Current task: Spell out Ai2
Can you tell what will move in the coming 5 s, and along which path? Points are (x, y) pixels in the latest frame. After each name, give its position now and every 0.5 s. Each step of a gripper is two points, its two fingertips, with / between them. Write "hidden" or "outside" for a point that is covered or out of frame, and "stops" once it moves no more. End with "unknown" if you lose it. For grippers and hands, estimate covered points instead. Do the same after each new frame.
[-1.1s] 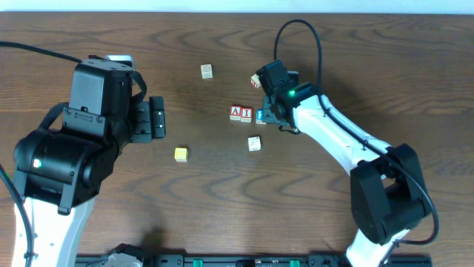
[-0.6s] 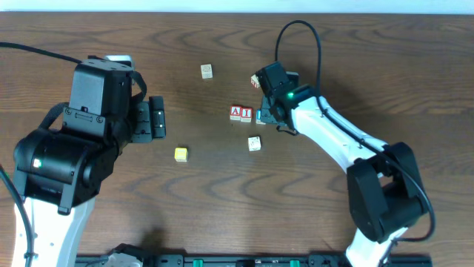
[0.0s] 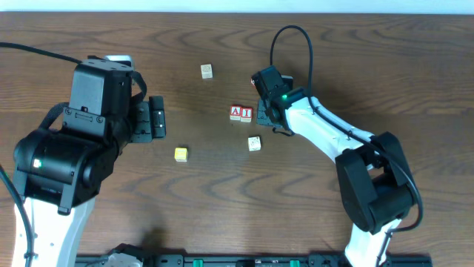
left gripper: (160, 117)/(101, 117) (160, 117)/(101, 117) (160, 117)/(101, 117) (160, 117)/(101, 117) (160, 117)/(101, 117) (161, 117)/(101, 117) (160, 125)/(94, 120) (148, 167)/(74, 147) (148, 203)/(91, 178) (168, 176)/(120, 162) (181, 145)/(126, 141)
right gripper: (260, 115)/(290, 116) (259, 117)/(288, 118) (259, 116)/(287, 118) (258, 115)/(285, 117) (258, 115)/(284, 116) (263, 110)/(293, 112) (287, 101)/(335, 101) (333, 121)/(401, 115) (352, 173)/(410, 157) (338, 185)/(387, 168) (300, 163)/(342, 149)

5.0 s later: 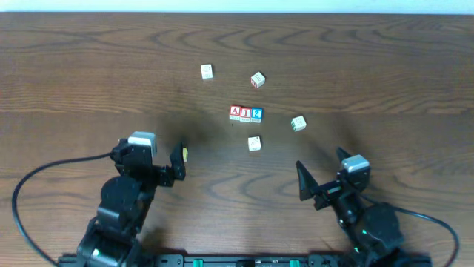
left gripper: (181, 143)/(126, 139) (193, 147)/(139, 145) (190, 168)/(142, 166) (181, 151)/(129, 153) (171, 142)/(113, 154) (167, 164)/(110, 173) (164, 193)/(111, 199) (154, 181)/(102, 193) (152, 180)/(100, 193) stops
right gripper: (298, 161)/(339, 148) (298, 164)/(338, 156) (298, 165)/(338, 159) (305, 162)/(346, 156) (313, 157)/(354, 154) (318, 155)/(360, 154) (318, 155)/(360, 154) (324, 154)/(366, 155) (352, 148)/(394, 160) (361, 148)/(401, 162) (361, 148)/(401, 162)

